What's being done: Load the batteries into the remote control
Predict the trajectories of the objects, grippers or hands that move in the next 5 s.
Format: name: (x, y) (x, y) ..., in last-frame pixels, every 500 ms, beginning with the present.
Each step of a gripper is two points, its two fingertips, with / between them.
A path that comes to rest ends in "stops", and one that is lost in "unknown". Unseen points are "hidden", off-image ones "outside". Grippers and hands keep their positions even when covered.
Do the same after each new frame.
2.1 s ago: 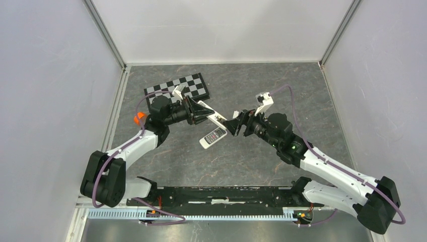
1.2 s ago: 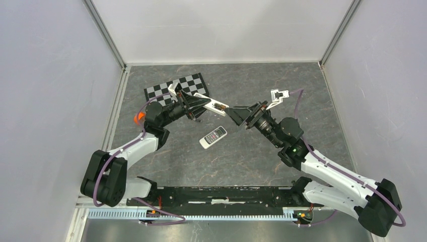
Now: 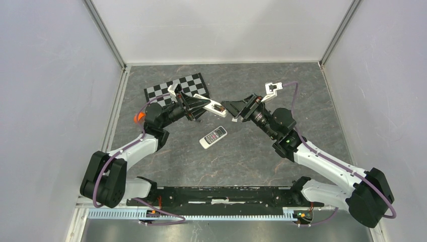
long white remote control: (210, 105) (209, 106) (209, 105) (208, 106) (208, 111) (208, 130) (209, 137) (230, 152) (238, 153) stops
robot's left gripper: (212, 104)/(211, 101) (212, 104)/(211, 102) (211, 104)/(210, 101) (210, 104)/(209, 102) (208, 109)/(209, 108) (207, 133)/(209, 131) (208, 137)/(210, 136) (232, 152)/(234, 151) (238, 151)/(240, 150) (233, 152)/(238, 150) (228, 151)/(237, 147)
robot's right gripper: (222, 102)/(229, 102) (220, 103)/(226, 103) (219, 101)/(221, 101) (218, 102)/(220, 102) (223, 102)/(235, 99) (230, 115)/(238, 113) (231, 118)/(237, 114) (232, 113)/(240, 110) (239, 116)/(243, 114) (239, 119)/(245, 116) (238, 121)/(244, 118)

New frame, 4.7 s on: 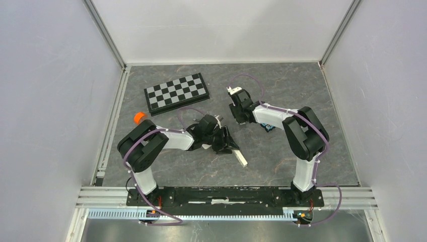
long white remote control: (236, 152) (236, 152) (236, 152) (236, 152) (233, 155) hidden hidden hidden (228, 158) stops
small white remote with grey keypad: (213, 137) (212, 136) (210, 128) stops
robot's left gripper: (231, 152)/(238, 148) (224, 150)/(233, 145) (216, 135)/(224, 130) (214, 135)/(222, 131) (206, 139)/(215, 135) (195, 138)/(205, 133) (190, 137)/(200, 131) (185, 133)/(198, 126) (181, 128)/(195, 121) (184, 128)/(198, 122) (185, 129)/(199, 123)
robot's right gripper: (239, 119)/(245, 117) (238, 125)/(247, 122) (242, 134)/(251, 130) (235, 149)/(239, 146) (230, 154)/(233, 152) (225, 159)/(227, 157) (224, 159)/(230, 152) (233, 129)/(245, 123) (236, 123)/(245, 120) stops

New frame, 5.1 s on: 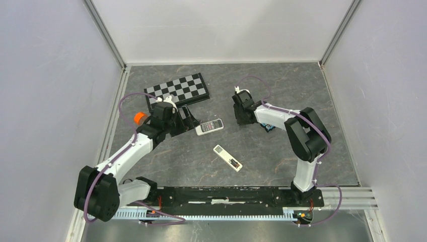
white battery cover: hidden (239, 120) (239, 120) (240, 125) (243, 130) (244, 132) (244, 132) (246, 133) stops
robot's left gripper: (185, 129)/(199, 123) (186, 129)/(200, 123) (188, 129)/(201, 124) (195, 129)/(207, 123) (201, 131)/(212, 126) (201, 131)/(212, 126) (201, 131)/(213, 127) (207, 132)/(217, 127) (217, 132)/(228, 128) stops
robot's right gripper: (240, 123)/(245, 122) (240, 123)/(247, 122) (242, 123)/(246, 123) (242, 128)/(246, 127) (245, 135)/(252, 133) (243, 135)/(249, 132) (243, 135)/(248, 133) (245, 135)/(247, 134) (243, 134)/(250, 131) (242, 134)/(253, 128) (240, 135)/(246, 129)

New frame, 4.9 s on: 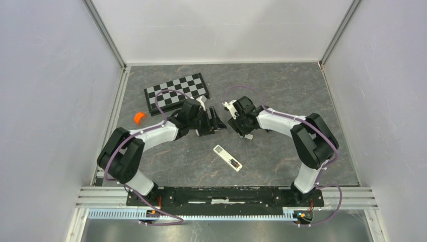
robot's right gripper: (240, 135)/(247, 129) (238, 132)/(242, 129) (237, 132)/(243, 127) (238, 135)/(242, 130) (239, 134)/(242, 131) (242, 130)/(246, 128) (244, 129)/(247, 128) (241, 131)/(242, 131) (247, 140)/(250, 139) (249, 139)/(260, 134) (252, 140)/(259, 136)

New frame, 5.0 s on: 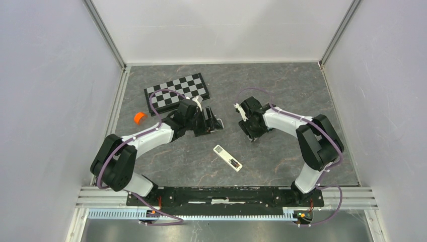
white battery cover: (252, 136) (252, 136) (252, 136) (251, 135) (251, 131) (251, 126) (253, 125) hidden (258, 140) stops
robot's left gripper: (211, 132)/(222, 128) (213, 130)/(224, 126) (216, 133)/(227, 129) (223, 133)/(233, 129) (225, 134)/(234, 129) (225, 134)/(234, 129) (226, 133)/(234, 128) (226, 133)/(235, 128) (226, 132)/(235, 127) (225, 132)/(234, 127) (223, 131)/(233, 126)
robot's right gripper: (252, 140)/(259, 136) (252, 140)/(256, 137) (253, 139)/(256, 137) (251, 139)/(254, 138) (249, 137)/(260, 133) (250, 129)/(261, 125) (252, 127)/(257, 126) (253, 128)/(257, 126) (259, 142)/(263, 140) stops

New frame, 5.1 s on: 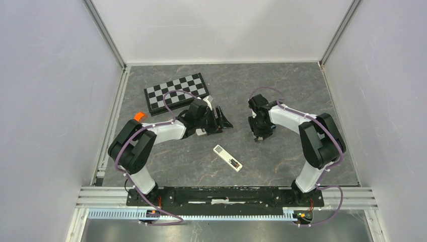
robot's left gripper: (223, 131)/(232, 126) (224, 130)/(233, 126) (232, 132)/(241, 127) (238, 135)/(247, 131) (237, 133)/(246, 129) (234, 132)/(243, 128) (233, 132)/(242, 128) (232, 133)/(241, 129) (232, 133)/(241, 129) (232, 133)/(241, 129) (235, 132)/(244, 129)
robot's right gripper: (257, 140)/(263, 139) (260, 139)/(263, 138) (259, 140)/(262, 139) (250, 141)/(253, 140) (252, 135)/(263, 134) (252, 132)/(266, 133) (253, 130)/(263, 131) (257, 135)/(267, 136) (257, 137)/(268, 138) (260, 140)/(264, 141) (260, 142)/(264, 142)

